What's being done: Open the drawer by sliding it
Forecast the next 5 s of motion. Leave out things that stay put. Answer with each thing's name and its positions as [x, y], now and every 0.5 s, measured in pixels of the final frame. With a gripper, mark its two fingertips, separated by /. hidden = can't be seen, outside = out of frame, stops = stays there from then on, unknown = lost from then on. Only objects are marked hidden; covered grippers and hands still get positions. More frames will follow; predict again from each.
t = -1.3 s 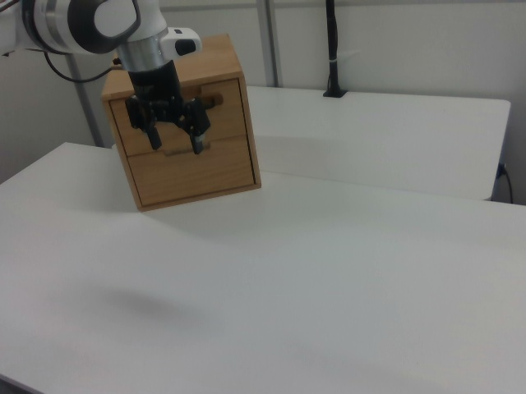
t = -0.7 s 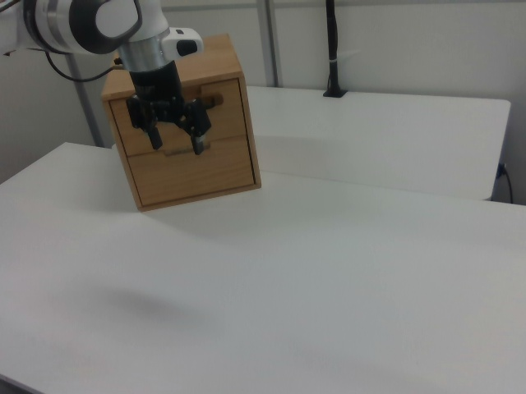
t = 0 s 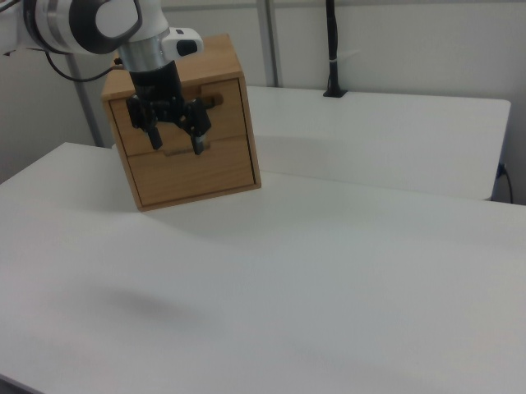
gripper: [200, 152]/[162, 148] [200, 152]/[162, 148] [198, 155]/[160, 150] [198, 158]/[160, 154] [186, 139]/[169, 120] [186, 127]/[186, 100] [191, 128]/[191, 109] [180, 128]/[180, 108] [185, 124]/[186, 107] [186, 109]/[186, 109] [187, 117]/[187, 107]

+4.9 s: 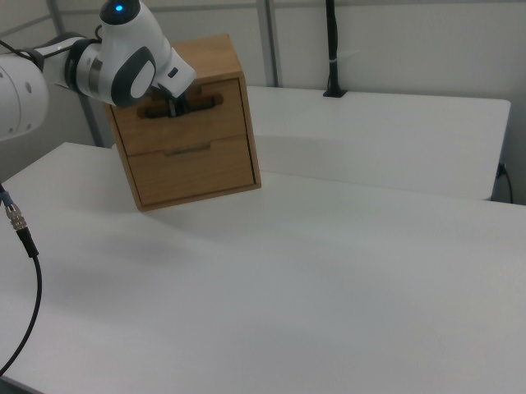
wooden drawer with black handle: [180, 117] [180, 120] [180, 123] [180, 126] [180, 130] [181, 135] [181, 140] stops
gripper: [187, 113]/[187, 108] [186, 114]/[186, 110] [186, 114]/[185, 110] [186, 123]/[185, 119] [188, 132]/[187, 129] [190, 141]/[189, 138] [191, 149]/[190, 145] [195, 157]/[193, 148] [205, 160]/[194, 136] [206, 152]/[184, 135] [207, 154]/[172, 145]

